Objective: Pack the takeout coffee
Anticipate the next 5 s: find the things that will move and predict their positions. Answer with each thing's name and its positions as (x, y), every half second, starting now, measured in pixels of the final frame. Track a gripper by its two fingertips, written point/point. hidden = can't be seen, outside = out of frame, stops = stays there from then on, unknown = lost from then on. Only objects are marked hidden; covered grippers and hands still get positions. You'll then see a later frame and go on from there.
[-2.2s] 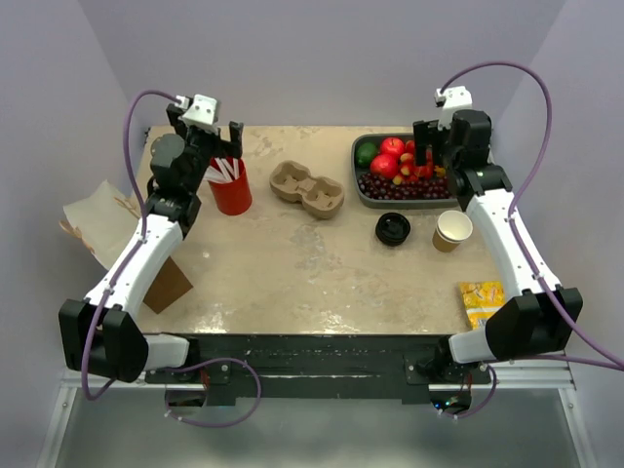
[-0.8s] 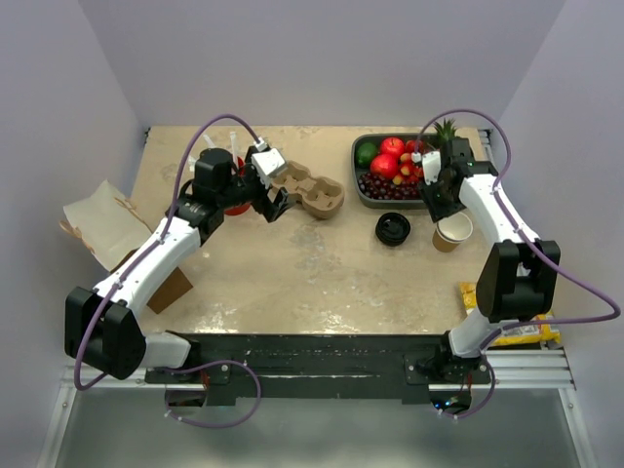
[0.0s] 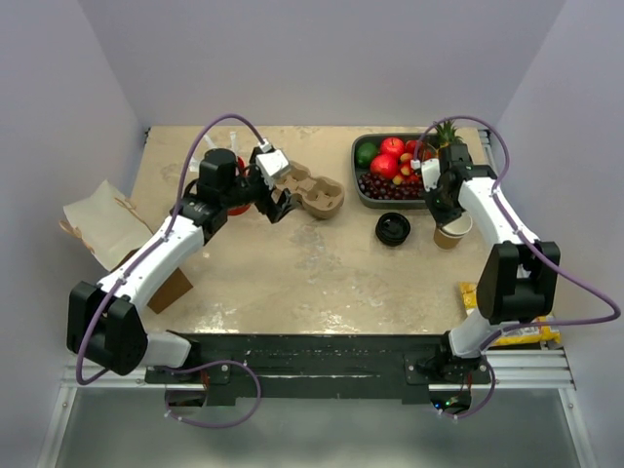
brown paper cup: (452, 229) (459, 221) (420, 197) (350, 222) (324, 248) stops
robot's left gripper: (282, 176)/(299, 203) (302, 181)/(316, 209) (305, 184)/(321, 209) (242, 164)/(268, 178) (237, 156)/(265, 171) (238, 157)/(266, 172) (243, 160)/(270, 174) (251, 160)/(277, 174) (255, 157)/(280, 170) stops
robot's right gripper: (439, 226)/(440, 226) (445, 224)/(445, 223) (438, 186)/(438, 186) (340, 227)/(340, 227) (324, 256)/(324, 256) (328, 262)/(328, 260) (326, 249)/(325, 236) (381, 221)/(389, 205) (387, 237)/(393, 221) (387, 240)/(393, 225) (388, 238)/(392, 228)

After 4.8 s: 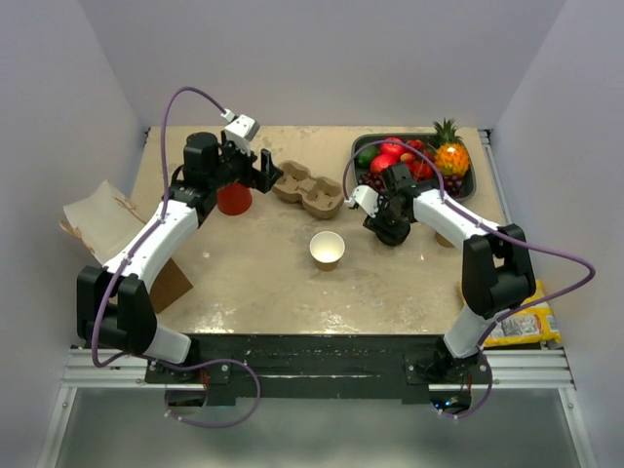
robot's left gripper: (258, 158)/(282, 172) (258, 158)/(283, 172) (260, 160)/(284, 174) (264, 163)/(287, 178) (264, 166)/(287, 180) (265, 170)/(287, 184) stops
robot's right gripper: (388, 239)/(393, 227) (389, 236)/(392, 230) (392, 232)/(392, 232) (394, 229)/(398, 222) (409, 215)/(417, 209) (406, 215)/(414, 210) (400, 219)/(409, 208) (387, 240)/(392, 228) (392, 235)/(396, 223) (393, 236)/(397, 225) (394, 235)/(396, 229)

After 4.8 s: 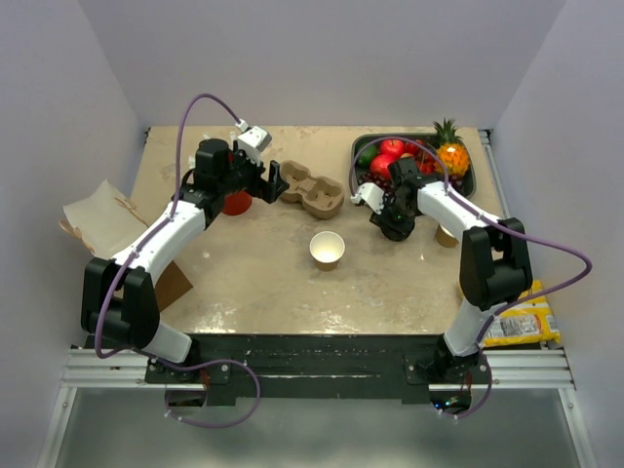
black cup lid: (397, 224) (400, 221) (386, 197) (357, 201) (343, 209) (341, 213) (339, 212) (335, 218) (331, 228) (328, 235) (325, 241)
robot's left gripper: (266, 170)/(288, 185) (266, 171)/(288, 186) (282, 181)/(297, 206) (315, 192)/(313, 222) (331, 196)/(324, 220) (339, 206)/(334, 217) (338, 211)/(335, 218) (329, 198)/(329, 206) (324, 221)/(325, 226) (324, 233)/(325, 236) (320, 237)/(322, 238)
robot's right gripper: (393, 237)/(397, 228) (396, 232)/(396, 230) (378, 209)/(379, 207) (348, 209)/(348, 208) (338, 219)/(339, 218) (337, 221)/(337, 219) (337, 221)/(338, 218) (368, 170)/(378, 157) (358, 187)/(372, 178) (352, 209)/(365, 201) (338, 227)/(352, 215)

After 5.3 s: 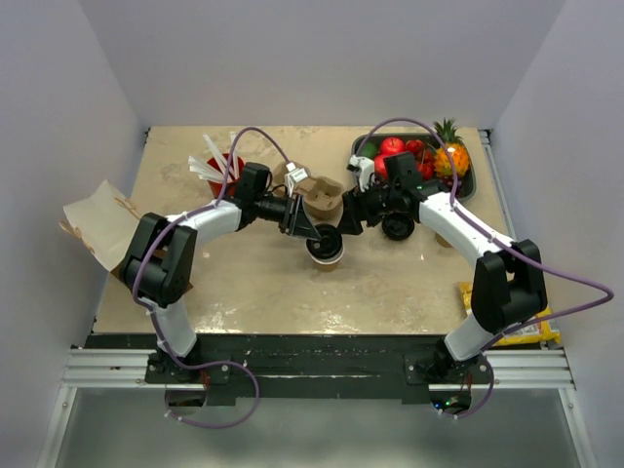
black cup lid: (324, 242) (322, 242) (321, 242) (322, 242) (324, 244) (327, 250) (328, 252) (328, 252) (328, 253) (329, 256) (330, 258)
robot's left gripper: (318, 236)/(320, 237) (317, 237)/(321, 238) (317, 236)/(321, 238) (318, 236)/(323, 238) (314, 231)/(322, 235) (318, 237)/(325, 242) (318, 238)/(325, 243) (315, 241)/(321, 246) (314, 249)/(318, 252) stops
robot's right gripper: (337, 232)/(351, 220) (333, 236)/(347, 225) (331, 236)/(343, 228) (331, 236)/(340, 230) (329, 238)/(338, 231) (329, 239)/(338, 232) (328, 243)/(339, 234) (328, 244)/(338, 236) (327, 250)/(337, 242) (324, 255)/(334, 247) (332, 251)/(339, 246)

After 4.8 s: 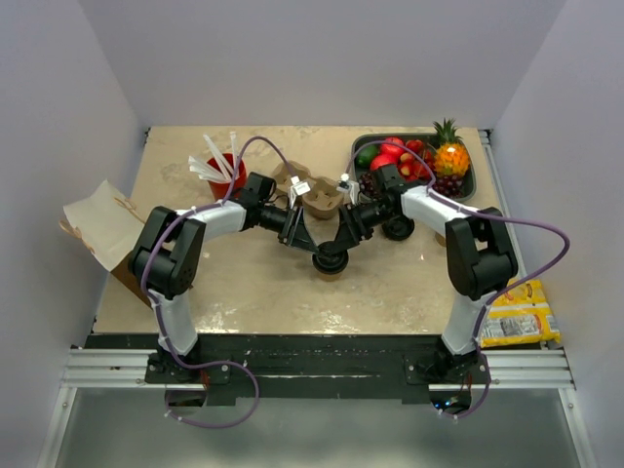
brown paper cup: (330, 262) (331, 263) (331, 267) (335, 279) (334, 281) stops
black cup lid: (330, 258) (331, 258) (331, 263) (335, 277) (334, 278) stops
robot's left gripper: (315, 250)/(318, 252) (315, 249)/(318, 251) (315, 252)/(318, 254) (313, 251)/(317, 254) (312, 243)/(317, 252) (311, 248)/(315, 261) (312, 261)/(315, 271) (312, 266)/(314, 276) stops
robot's right gripper: (331, 252)/(338, 247) (333, 253)/(340, 248) (334, 258)/(335, 256) (336, 267)/(334, 267) (334, 255)/(334, 248) (339, 262)/(342, 254) (347, 271)/(349, 266) (352, 276)/(350, 270) (347, 267)/(350, 263) stops

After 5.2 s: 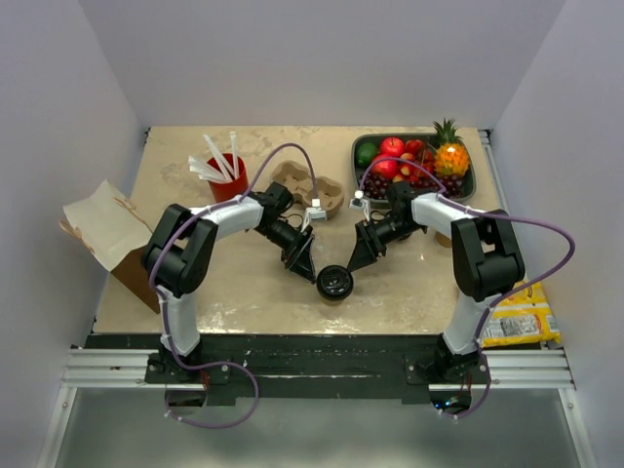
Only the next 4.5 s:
robot's left gripper: (315, 272)/(316, 281) (315, 269)/(316, 279) (316, 271)/(316, 280) (317, 272)/(319, 279) (315, 278)/(319, 283) (313, 284)/(319, 285) (313, 285)/(319, 286) (315, 255)/(322, 266) (299, 198)/(308, 217) (298, 156)/(310, 169)
robot's right gripper: (347, 270)/(350, 266) (346, 271)/(349, 267) (345, 271)/(348, 267) (344, 271)/(348, 267) (344, 271)/(349, 268) (341, 271)/(345, 267) (339, 270)/(344, 265) (340, 241)/(350, 228) (354, 176)/(367, 165) (359, 171)/(374, 161)

